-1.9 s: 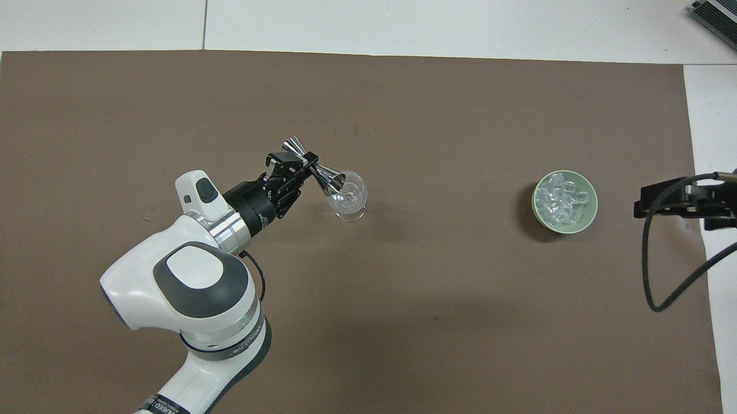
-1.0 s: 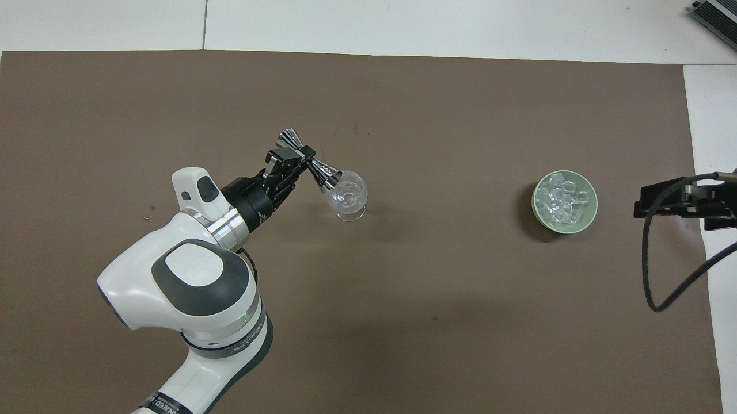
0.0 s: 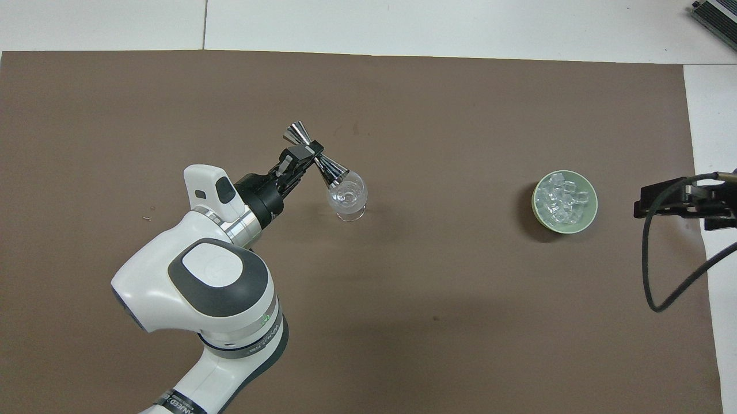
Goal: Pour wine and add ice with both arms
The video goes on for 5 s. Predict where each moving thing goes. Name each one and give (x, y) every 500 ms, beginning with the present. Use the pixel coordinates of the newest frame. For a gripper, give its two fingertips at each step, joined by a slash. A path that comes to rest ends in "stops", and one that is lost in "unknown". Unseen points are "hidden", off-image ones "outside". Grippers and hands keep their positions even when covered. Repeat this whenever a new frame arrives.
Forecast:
steel jigger: (317, 154) (322, 156) (323, 151) (325, 148) (307, 141) (254, 155) (206, 172) (164, 207) (128, 234) stops
robot's left gripper: (317, 143)/(314, 150) (322, 145)/(318, 151) (323, 140)/(318, 145) (326, 137)/(322, 144) (305, 127)/(303, 135) (242, 130)/(244, 138) (198, 157)/(204, 166) (164, 191)/(171, 200) (131, 228)/(136, 239) stops
robot's right gripper: (705, 221)/(639, 210) (705, 221)/(639, 210) (705, 221)/(639, 210) (705, 221)/(639, 210) (705, 221)/(639, 210) (705, 221)/(639, 210) (705, 221)/(639, 210) (705, 221)/(639, 210) (705, 221)/(639, 210) (705, 221)/(639, 209) (698, 208)/(633, 196)

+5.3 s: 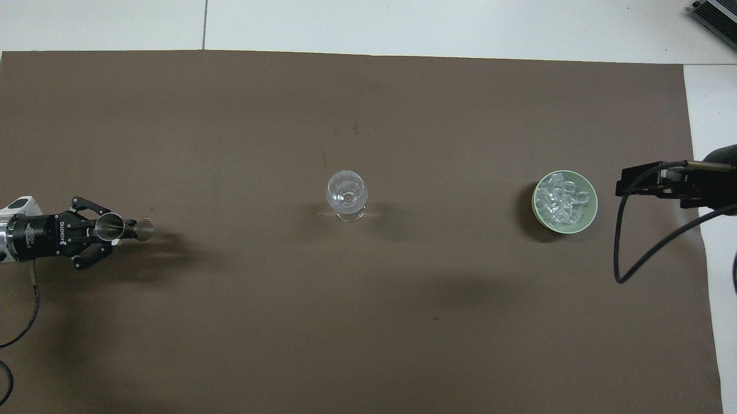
clear ice cube: (558, 213) (558, 213) (558, 213) (558, 213) (558, 213) hidden hidden hidden hidden hidden (575, 171)
robot's left gripper: (134, 223)/(134, 233) (136, 219)/(136, 229) (139, 220)/(139, 230) (141, 220)/(141, 230) (143, 222)/(143, 231) (143, 221)/(143, 230) (145, 221)/(144, 231) (145, 221)/(144, 230) (143, 220)/(142, 234) (137, 214)/(133, 241) (109, 209)/(102, 245)
robot's right gripper: (682, 200)/(621, 189) (641, 192)/(586, 183) (619, 194)/(571, 184) (606, 207)/(564, 197) (588, 216)/(548, 207) (575, 218)/(541, 211) (564, 216)/(551, 213) (573, 212)/(560, 209) (589, 206)/(575, 203) (600, 197)/(586, 194) (594, 171)/(579, 167)

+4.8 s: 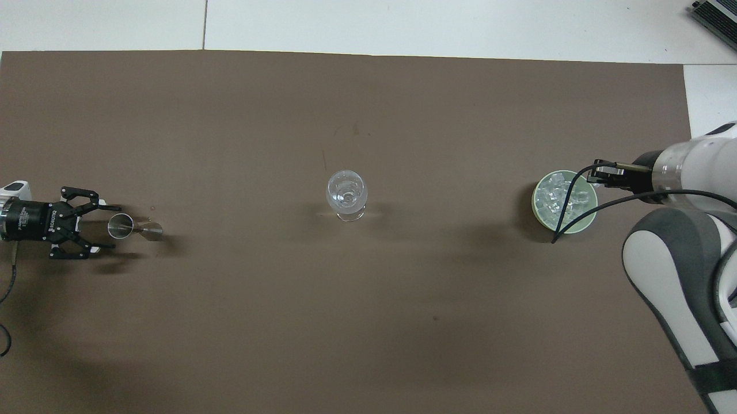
clear ice cube: (591, 181) (541, 151) (473, 118) (411, 101) (380, 92) (368, 85) (367, 85) (341, 131) (339, 189) stops
robot's left gripper: (120, 211)/(114, 243) (72, 197)/(59, 241) (17, 185)/outside (23, 188)/outside (50, 185)/outside (42, 184)/outside (25, 191)/outside (59, 204)/outside (85, 204)/(19, 203) (85, 205)/(20, 205) (78, 203)/(15, 205)
robot's right gripper: (605, 181)/(590, 177) (547, 148)/(533, 141) (483, 117)/(470, 106) (422, 99)/(410, 85) (389, 97)/(378, 81) (375, 89)/(365, 73) (374, 89)/(364, 73) (349, 134)/(338, 121) (349, 187)/(337, 177) (357, 192)/(344, 183) (358, 192)/(344, 182)

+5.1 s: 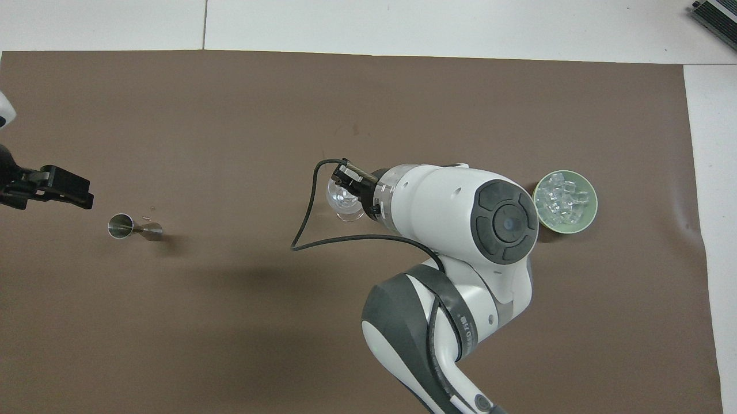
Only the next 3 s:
robot's left gripper: (87, 201)/(25, 202) (98, 194)/(37, 193) (96, 191)/(34, 190) (91, 189)/(28, 188) (90, 189)/(27, 188) stops
robot's right gripper: (360, 194)/(342, 180) (373, 201)/(333, 172) (388, 195)/(346, 167) (457, 208)/(405, 184) (530, 218)/(470, 201) (622, 214)/(557, 202) (680, 202)/(612, 197)

